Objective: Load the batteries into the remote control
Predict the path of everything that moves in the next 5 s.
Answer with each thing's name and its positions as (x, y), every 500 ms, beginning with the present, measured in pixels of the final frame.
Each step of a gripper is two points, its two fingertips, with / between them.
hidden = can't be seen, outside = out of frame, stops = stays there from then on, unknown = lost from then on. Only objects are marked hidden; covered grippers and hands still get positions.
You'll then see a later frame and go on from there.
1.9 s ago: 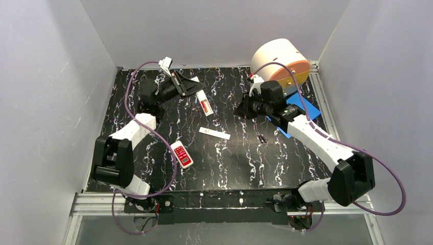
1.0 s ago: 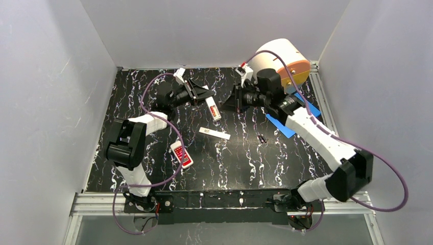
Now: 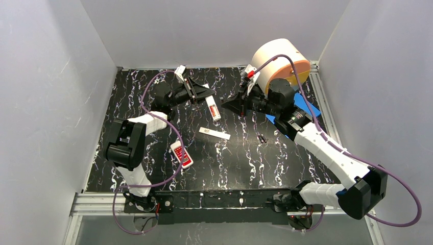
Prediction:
white remote control: (211, 103) (213, 104) (217, 106) (217, 106) (218, 106) (218, 106) (218, 101) (216, 89) (215, 86) (214, 83) (214, 82)
robot's left gripper: (215, 93)/(216, 92) (218, 94)/(218, 93) (222, 96)/(222, 95) (222, 96)/(222, 95) (223, 97)/(223, 96) (223, 98)/(223, 97) (221, 92)/(221, 90) (217, 81)/(216, 78) (215, 78)/(214, 75) (214, 74)/(213, 71) (214, 73)/(213, 71)
robot's right gripper: (222, 103)/(223, 102) (220, 98)/(222, 98) (227, 117)/(229, 116) (223, 119)/(225, 118) (222, 118)/(224, 118) (220, 118)/(225, 117) (222, 102)/(235, 102) (221, 90)/(232, 94) (220, 85)/(228, 92) (219, 82)/(224, 90) (220, 78)/(223, 87)

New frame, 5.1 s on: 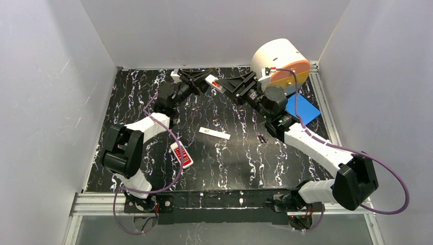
white remote control: (214, 83) (214, 83) (215, 84) (215, 86) (198, 97) (181, 109) (178, 114) (176, 116) (180, 111) (191, 112) (204, 122)
white battery cover: (214, 133) (214, 133) (214, 133) (214, 133) (214, 133) (214, 133) (214, 133) (215, 133) (218, 133) (232, 143) (237, 147)
robot's left gripper: (215, 74)/(213, 71) (215, 75)/(213, 72) (215, 74)/(214, 72) (217, 75)/(216, 72) (202, 79)/(203, 78) (177, 99)/(178, 97) (170, 107)/(172, 105) (173, 107)/(175, 104) (178, 98)/(180, 97) (194, 102)/(195, 101) (207, 114)/(209, 113)
robot's right gripper: (220, 79)/(223, 87) (219, 82)/(221, 87) (219, 85)/(222, 92) (223, 82)/(226, 89) (230, 88)/(239, 91) (215, 129)/(226, 122) (209, 135)/(218, 125) (211, 137)/(218, 129) (216, 133)/(220, 129) (233, 147)/(238, 143) (229, 145)/(242, 139)

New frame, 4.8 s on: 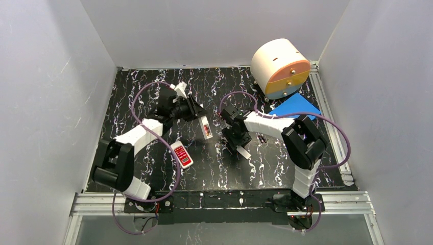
white remote control: (204, 122) (204, 122) (205, 118) (205, 118) (211, 133) (214, 146) stops
robot's left gripper: (206, 113)/(208, 112) (207, 113)/(209, 112) (208, 110)/(209, 109) (203, 110)/(209, 105) (173, 112)/(186, 104) (161, 115)/(177, 109) (160, 111)/(175, 103) (199, 114)/(208, 109) (220, 129)/(226, 126) (224, 139)/(230, 136) (224, 137)/(231, 134)
robot's right gripper: (234, 150)/(243, 145) (215, 129)/(228, 122) (204, 130)/(216, 125) (202, 127)/(207, 125) (214, 142)/(218, 138) (219, 155)/(224, 149) (215, 154)/(224, 142) (240, 134)/(255, 136) (244, 147)/(257, 152) stops

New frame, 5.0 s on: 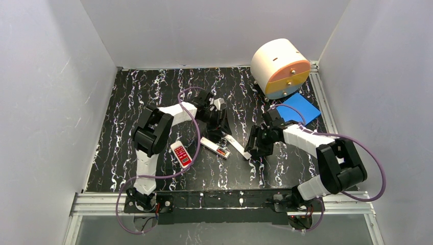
white battery cover: (237, 147) (238, 146) (239, 146) (241, 144) (242, 142) (243, 140) (240, 124) (237, 105) (233, 114) (230, 132) (226, 151)
robot's left gripper: (224, 136)/(231, 134) (226, 135)/(233, 132) (227, 138)/(231, 135) (230, 133)/(232, 131) (231, 134)/(233, 132) (234, 134)/(234, 134) (225, 119)/(225, 119) (222, 96)/(222, 96) (222, 95)/(222, 95) (213, 102)/(217, 94) (185, 133)/(200, 126)
robot's right gripper: (245, 150)/(257, 155) (241, 154)/(252, 159) (242, 149)/(252, 156) (244, 151)/(254, 155) (247, 152)/(256, 153) (248, 149)/(257, 150) (247, 126)/(260, 131) (248, 101)/(249, 105) (248, 98)/(248, 100) (246, 104)/(246, 104) (231, 145)/(231, 145)

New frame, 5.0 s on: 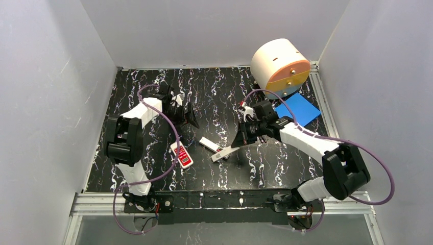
white remote control: (214, 148) (215, 147) (217, 140) (217, 139) (216, 139) (218, 139) stops
white battery cover: (226, 152) (226, 149) (223, 142) (216, 135) (216, 136) (217, 136) (218, 137) stops
robot's left gripper: (185, 134)/(199, 127) (192, 144)/(201, 137) (197, 141)/(205, 133) (193, 131)/(203, 122) (196, 131)/(202, 126) (196, 136)/(202, 131) (197, 138)/(202, 134) (202, 139)/(206, 135) (202, 142)/(205, 139) (201, 143)/(205, 141) (200, 141)/(207, 137)
robot's right gripper: (232, 146)/(232, 146) (233, 142)/(234, 142) (230, 136)/(230, 136) (223, 130)/(223, 131) (225, 132)/(225, 132) (228, 131)/(229, 132) (230, 135)/(230, 135) (232, 135)/(232, 135) (231, 135)/(232, 135) (235, 134)/(242, 138) (237, 134)/(246, 137)

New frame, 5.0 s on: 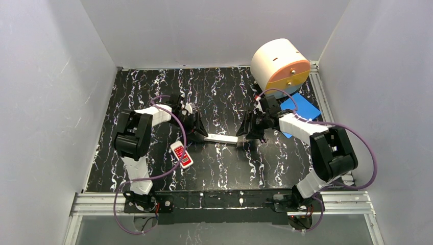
robot's right gripper: (236, 134)/(246, 138) (235, 139)/(242, 141) (236, 138)/(238, 139) (235, 136)/(237, 137) (237, 138)/(242, 139) (237, 137)/(240, 138) (232, 133)/(235, 134) (233, 134)/(240, 135) (234, 133)/(239, 134) (233, 133)/(235, 133) (234, 133)/(234, 133)

